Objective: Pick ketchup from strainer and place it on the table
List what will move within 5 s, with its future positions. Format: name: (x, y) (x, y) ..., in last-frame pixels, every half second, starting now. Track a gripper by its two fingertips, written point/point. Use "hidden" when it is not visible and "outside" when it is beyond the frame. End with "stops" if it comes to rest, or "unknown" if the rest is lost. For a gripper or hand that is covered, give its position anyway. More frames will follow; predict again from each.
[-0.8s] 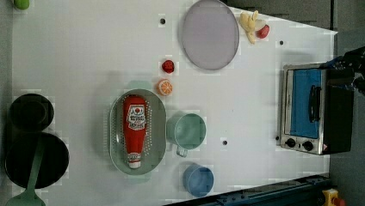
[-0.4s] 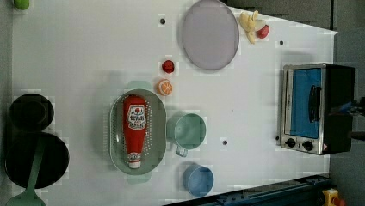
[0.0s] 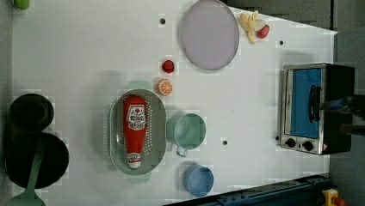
red ketchup bottle: (135, 129) (135, 129) (135, 129) (135, 129) (134, 128) (133, 128) (132, 127) (145, 122) (177, 110) (226, 91) (277, 80)
black robot gripper: (339, 129)/(321, 106) (252, 124)/(249, 115) (186, 137)/(187, 131) (151, 144)/(150, 138) (140, 142)/(139, 137) (134, 138)/(131, 135) (128, 135)/(124, 133) (137, 132)/(134, 130) (169, 120)/(165, 118) (218, 99)/(214, 97) (272, 84)/(267, 82)

